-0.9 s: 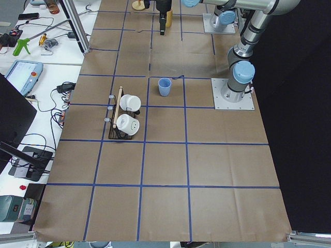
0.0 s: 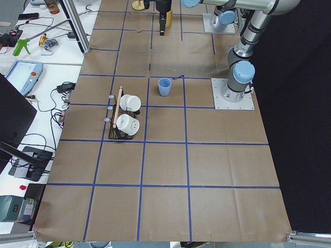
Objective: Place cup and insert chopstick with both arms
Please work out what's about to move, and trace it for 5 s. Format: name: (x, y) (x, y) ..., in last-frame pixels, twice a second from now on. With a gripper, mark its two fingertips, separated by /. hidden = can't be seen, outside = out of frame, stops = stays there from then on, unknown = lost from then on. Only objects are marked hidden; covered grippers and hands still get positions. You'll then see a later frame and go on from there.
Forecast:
light blue cup: (164, 87) (164, 87) (164, 87) (164, 87) (163, 86) (161, 79) (156, 62) (153, 47) (152, 46) stops
right gripper: (162, 36)/(162, 33) (162, 50)/(162, 47) (162, 66)/(162, 62) (163, 82)/(163, 78) (163, 84)/(163, 81) (161, 76)/(161, 74) (156, 58)/(156, 56) (152, 43)/(152, 41) (151, 41)/(152, 39) (150, 39)/(151, 36) (152, 36)/(152, 33)

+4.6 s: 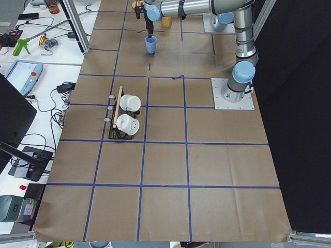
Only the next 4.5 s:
pink chopstick: hidden hidden (148, 16) (143, 21) (141, 27) (143, 31) (145, 35) stops
left gripper: outside outside (140, 5)/(141, 4) (133, 10)/(134, 9) (130, 16)/(130, 14) (132, 21)/(133, 18) (134, 26)/(135, 22) (136, 23)/(137, 19) (138, 15)/(139, 12) (140, 7)/(140, 4)
right gripper: (150, 39)/(151, 36) (152, 35)/(153, 32) (155, 32)/(155, 28) stops

